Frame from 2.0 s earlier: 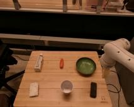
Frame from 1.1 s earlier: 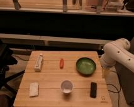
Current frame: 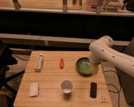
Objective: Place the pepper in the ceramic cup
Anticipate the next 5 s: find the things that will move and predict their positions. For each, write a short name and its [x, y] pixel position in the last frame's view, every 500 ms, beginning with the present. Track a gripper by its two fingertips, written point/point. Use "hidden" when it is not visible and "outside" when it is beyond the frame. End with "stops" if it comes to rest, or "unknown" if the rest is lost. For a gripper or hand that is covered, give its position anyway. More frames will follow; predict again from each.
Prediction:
robot's right gripper: [94, 73]/[89, 59] [88, 71]/[83, 57] [84, 68]/[77, 55] [80, 67]/[73, 54] [78, 66]/[70, 53] [75, 64]/[66, 53] [74, 64]/[65, 53] [73, 63]/[63, 53] [72, 64]/[62, 54] [72, 64]/[62, 55] [72, 65]/[62, 57]

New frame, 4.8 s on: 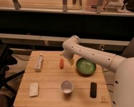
robot's right gripper: [71, 65]/[62, 56] [71, 66]/[62, 57] [71, 67]/[62, 58] [70, 67]/[61, 59] [70, 67]/[61, 60] [70, 67]/[60, 61] [70, 68]/[60, 61] [70, 68]/[60, 62] [70, 69]/[60, 63] [67, 68]/[62, 65] [65, 66]/[64, 66]

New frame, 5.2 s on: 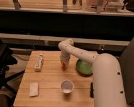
red pepper: [63, 65] [64, 64] [64, 64] [65, 65] [65, 66] [66, 68] [67, 70] [67, 72] [68, 74] [69, 76] [69, 78]
robot's right gripper: [65, 65]/[64, 65] [65, 65]/[64, 64] [66, 65]/[65, 64] [67, 66]/[66, 65] [67, 67]/[66, 67] [68, 68]/[66, 67] [69, 70]/[67, 69] [69, 73]/[68, 72] [70, 74]/[69, 73] [71, 77]/[69, 76] [71, 78]/[70, 77]

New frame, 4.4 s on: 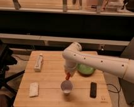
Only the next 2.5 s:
red pepper: [68, 75] [69, 77] [69, 79] [70, 80] [71, 81] [72, 81]
robot's right gripper: [71, 76]/[69, 75] [71, 78]/[70, 77] [72, 80]/[70, 79] [74, 81]/[67, 78] [78, 83]/[64, 76] [76, 82]/[65, 77]

